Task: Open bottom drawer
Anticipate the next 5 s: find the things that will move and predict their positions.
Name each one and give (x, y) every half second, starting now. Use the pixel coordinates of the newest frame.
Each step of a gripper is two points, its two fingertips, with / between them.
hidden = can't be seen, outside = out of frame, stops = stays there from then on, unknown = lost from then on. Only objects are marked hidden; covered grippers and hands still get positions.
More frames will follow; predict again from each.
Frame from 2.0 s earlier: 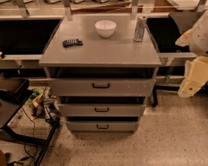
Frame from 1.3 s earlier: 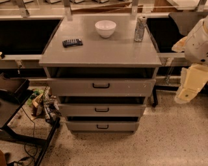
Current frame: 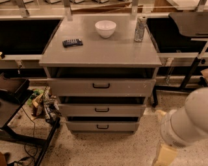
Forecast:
robot gripper with yellow fingers: (157, 112)/(155, 165) (155, 121)/(154, 165) (148, 125)/(146, 165) (140, 128)/(135, 165) (134, 129)/(128, 165) (130, 129)/(126, 165) (126, 130)/(124, 165) (124, 130)/(124, 161) (124, 130)/(124, 158) (124, 127)/(124, 155) (125, 124)/(125, 149)

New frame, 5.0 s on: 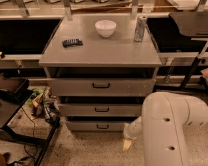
gray drawer with black handle: (102, 125) (102, 125) (102, 125) (102, 125) (102, 125) (102, 126) (102, 127) (102, 127) (102, 128) stops
robot gripper with yellow fingers: (125, 124)/(125, 149) (126, 121)/(126, 146) (125, 119)/(125, 143) (125, 118)/(124, 140) (126, 120)/(124, 136) (126, 122)/(125, 133) (127, 124)/(126, 133) (127, 125)/(126, 133) (127, 127)/(126, 136) (130, 127)/(129, 138) (134, 128)/(131, 139)

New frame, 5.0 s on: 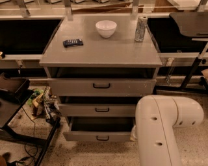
gray drawer with black handle: (102, 130) (102, 130) (102, 130) (102, 130) (102, 130) (102, 130) (102, 130) (102, 130) (102, 131) (102, 133) (102, 134)
robot gripper with yellow fingers: (134, 128)/(131, 139) (133, 128)/(130, 140) (134, 128)/(131, 140) (134, 126)/(133, 143) (134, 125)/(132, 147) (134, 125)/(131, 150) (134, 125)/(130, 151) (132, 128)/(129, 148) (129, 132)/(127, 146) (130, 136)/(128, 146) (131, 139)/(130, 148)

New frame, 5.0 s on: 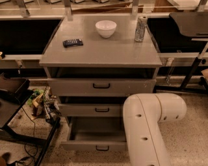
gray drawer with black handle: (102, 134) (102, 135) (102, 135) (102, 136) (102, 137) (102, 138) (102, 140) stops
robot gripper with yellow fingers: (131, 139)/(130, 148) (132, 140)/(132, 148) (133, 141)/(133, 149) (134, 142)/(134, 150) (135, 144)/(135, 153) (135, 147)/(136, 155) (136, 150)/(136, 158) (136, 151)/(136, 159) (136, 152)/(137, 160) (137, 153)/(137, 162) (137, 153)/(137, 164)

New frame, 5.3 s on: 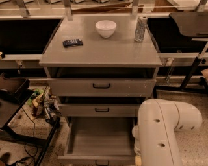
robot gripper with yellow fingers: (136, 153)/(137, 165) (136, 153)/(137, 165) (136, 152)/(137, 165) (136, 153)/(138, 165) (137, 154)/(138, 165) (138, 155)/(139, 164) (139, 155)/(140, 164) (139, 156)/(141, 165) (140, 157)/(141, 165) (141, 158)/(142, 165) (142, 158)/(143, 165)

